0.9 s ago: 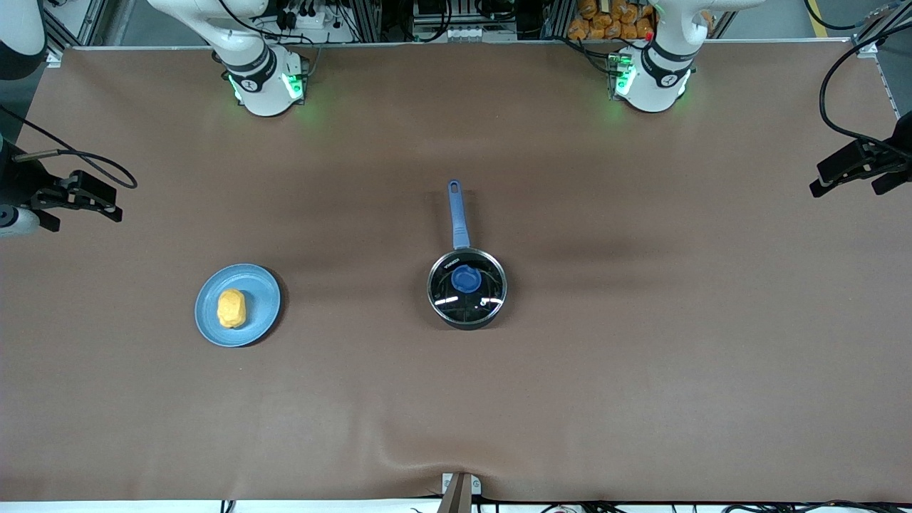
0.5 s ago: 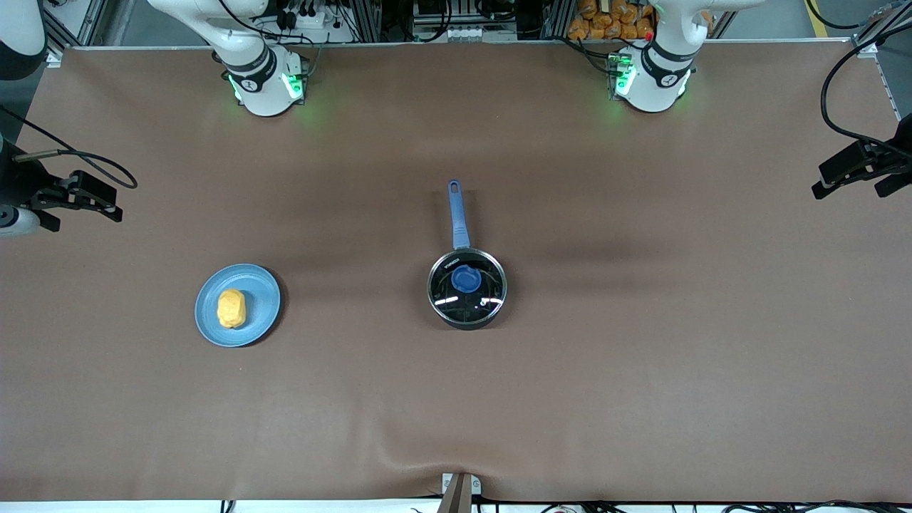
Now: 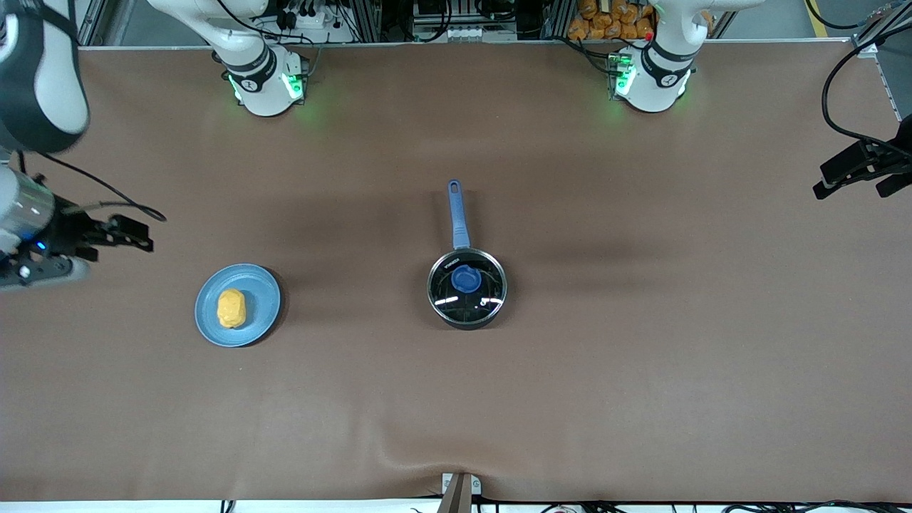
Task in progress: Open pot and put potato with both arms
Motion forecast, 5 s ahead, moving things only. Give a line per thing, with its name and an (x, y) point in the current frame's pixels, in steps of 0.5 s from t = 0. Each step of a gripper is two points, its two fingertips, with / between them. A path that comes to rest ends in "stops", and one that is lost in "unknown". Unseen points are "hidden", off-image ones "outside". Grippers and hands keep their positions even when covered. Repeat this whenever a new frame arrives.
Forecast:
yellow potato: (231, 308) (231, 308) (231, 308) (232, 309) (234, 311) (235, 315) (248, 327) (290, 322) (340, 311) (387, 298) (440, 287)
glass lid with blue knob: (467, 286) (467, 286) (467, 286) (467, 286) (467, 286) (467, 286) (467, 286) (467, 286) (471, 285) (495, 282) (592, 268)
robot's left gripper: (820, 194)/(878, 191) (819, 194)/(877, 191) (814, 194)/(872, 191) (721, 212)/(774, 208) (598, 239)/(646, 228) (495, 257)/(539, 244) (455, 273)/(496, 263) (443, 286)/(483, 276) (452, 290)/(477, 284) (471, 285)/(498, 276) (586, 268)/(613, 262)
robot's right gripper: (99, 256)/(150, 247) (152, 294)/(195, 285) (190, 311)/(229, 302) (207, 313)/(243, 305) (217, 312)/(250, 305) (225, 315)/(247, 310) (238, 325)/(260, 319) (280, 319)/(303, 315) (332, 306)/(356, 305) (377, 293)/(401, 293) (432, 282)/(457, 281)

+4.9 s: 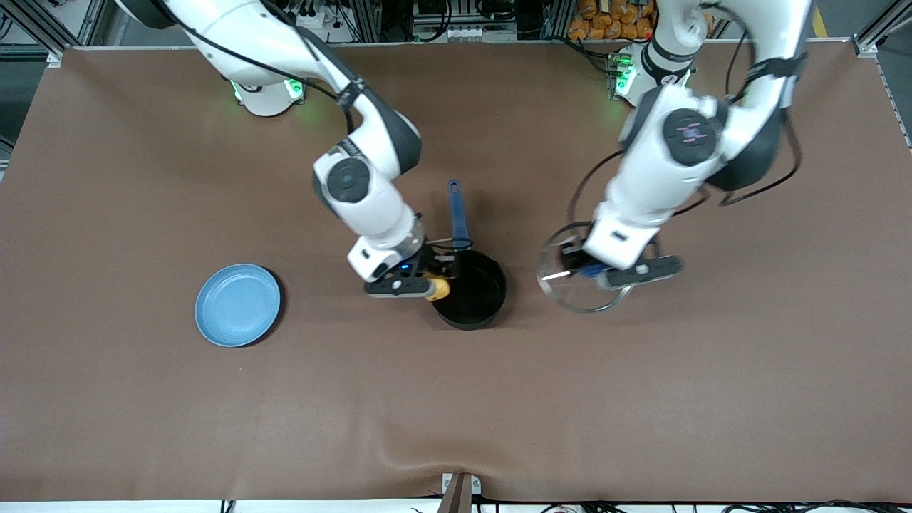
yellow potato: (436, 286) (457, 292) (469, 295) stops
glass lid with blue knob: (584, 269) (632, 264) (656, 265) (651, 273) (647, 282) stops
robot's left gripper: (567, 274)/(595, 268) (625, 257)/(650, 254) (647, 274)/(671, 274) (638, 286)/(666, 285) (656, 274)/(697, 273) (719, 188)/(770, 187) (764, 160)/(822, 158) (757, 180)/(814, 176) (752, 185)/(807, 180) (753, 185)/(809, 180) (773, 185)/(829, 181)
robot's right gripper: (424, 282)/(449, 281) (456, 290)/(480, 288) (455, 296)/(479, 294) (457, 292)/(480, 290) (455, 292)/(482, 290) (444, 296)/(483, 293) (398, 291)/(442, 292) (265, 294)/(316, 298) (145, 272)/(199, 270) (50, 241)/(107, 236) (38, 220)/(94, 216)

